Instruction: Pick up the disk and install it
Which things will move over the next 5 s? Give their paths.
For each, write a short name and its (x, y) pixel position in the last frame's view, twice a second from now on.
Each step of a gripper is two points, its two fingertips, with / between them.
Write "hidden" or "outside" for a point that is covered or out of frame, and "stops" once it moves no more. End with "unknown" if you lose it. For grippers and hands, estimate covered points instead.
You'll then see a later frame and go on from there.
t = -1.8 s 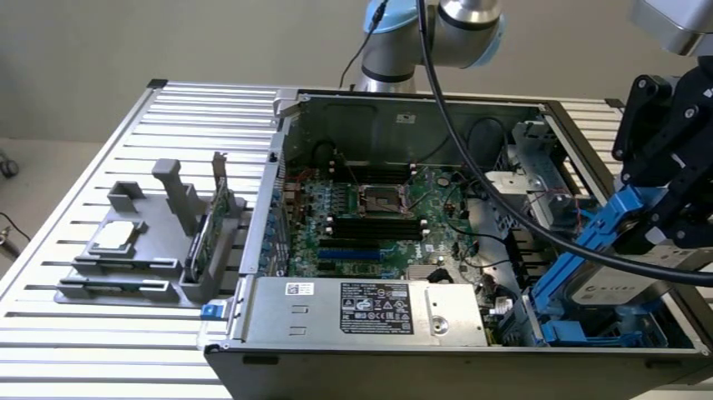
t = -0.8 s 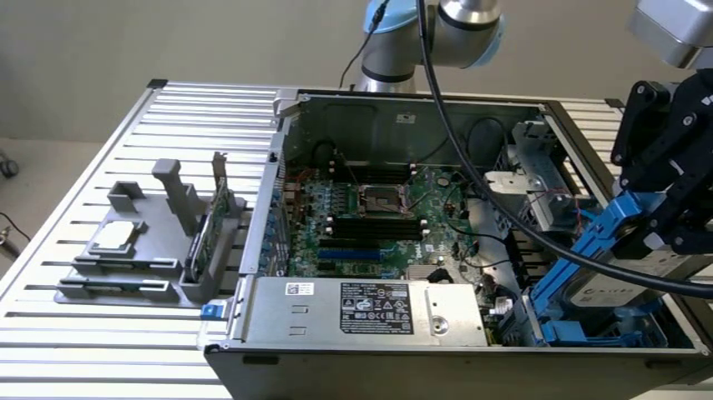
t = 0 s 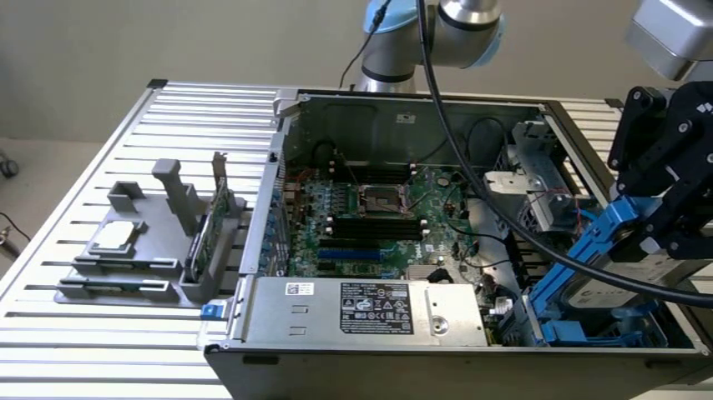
hard drive in blue caddy: (613, 261) (612, 263) (611, 264) (610, 265) (608, 268) (572, 310) stops
gripper: (605, 240)/(619, 265) (603, 241)/(617, 266) (600, 242)/(614, 267) (599, 243)/(613, 268) (597, 244)/(611, 269) (595, 240)/(613, 272) (594, 241)/(612, 273) (592, 246)/(610, 278) (596, 261)/(603, 274) (597, 272)/(597, 273) (595, 274)/(595, 275)

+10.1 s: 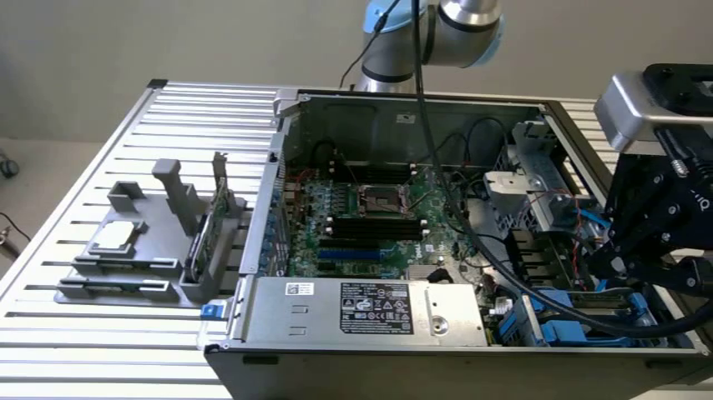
gripper: (597, 276)/(598, 277) (597, 276)/(598, 280) (596, 272)/(598, 287) (596, 274)/(597, 289) (597, 276)/(596, 290) (598, 279)/(595, 292) (600, 280)/(596, 292) (602, 281)/(596, 293) (604, 281)/(597, 292) (607, 280)/(600, 291) (611, 279)/(604, 290)

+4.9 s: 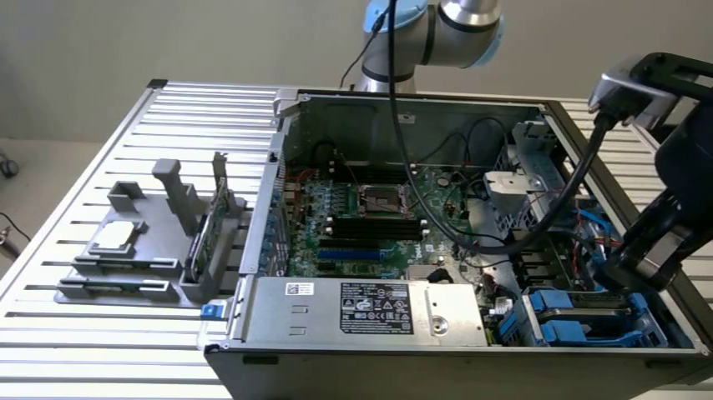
gripper: (611, 279)/(603, 290) (614, 278)/(606, 288) (617, 276)/(609, 286) (620, 274)/(611, 284) (624, 273)/(614, 282) (627, 271)/(617, 280) (630, 272)/(618, 280) (632, 274)/(620, 281) (635, 276)/(622, 283) (638, 278)/(624, 284) (641, 281)/(625, 286)

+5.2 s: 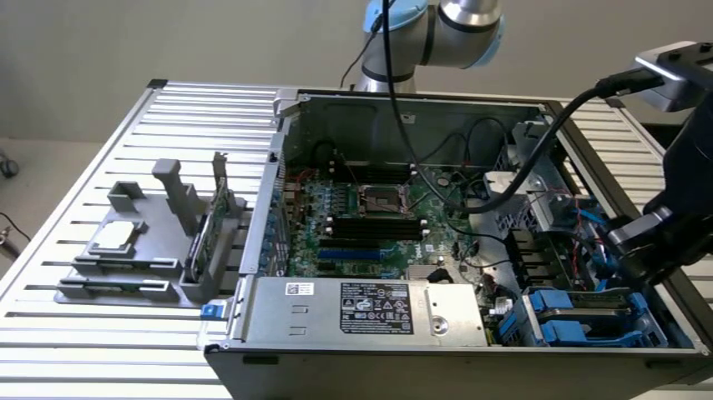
gripper: (642, 282)/(626, 286) (644, 284)/(628, 288) (646, 287)/(629, 289) (647, 289)/(629, 291) (645, 287)/(627, 289) (641, 281)/(623, 282) (637, 273)/(619, 274) (640, 270)/(622, 271) (643, 270)/(626, 271) (640, 267)/(623, 268) (635, 262)/(618, 262)

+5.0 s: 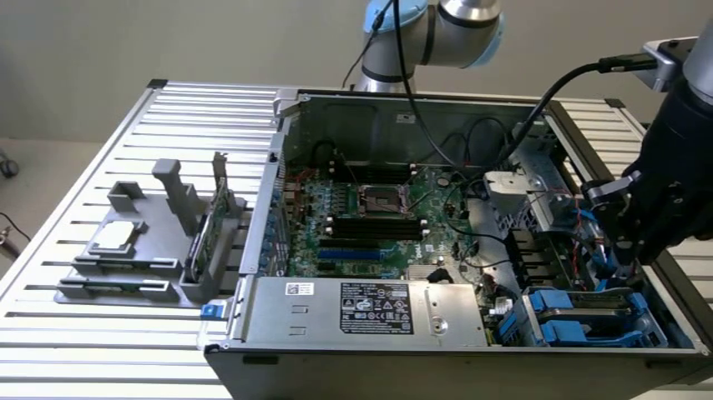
gripper: (635, 262)/(618, 262) (630, 256)/(613, 256) (627, 254)/(611, 254) (624, 254)/(608, 254) (618, 254)/(601, 254) (618, 256)/(601, 256) (619, 259)/(602, 258) (621, 262)/(604, 261) (622, 265)/(605, 263) (625, 266)/(607, 263) (629, 265)/(611, 261)

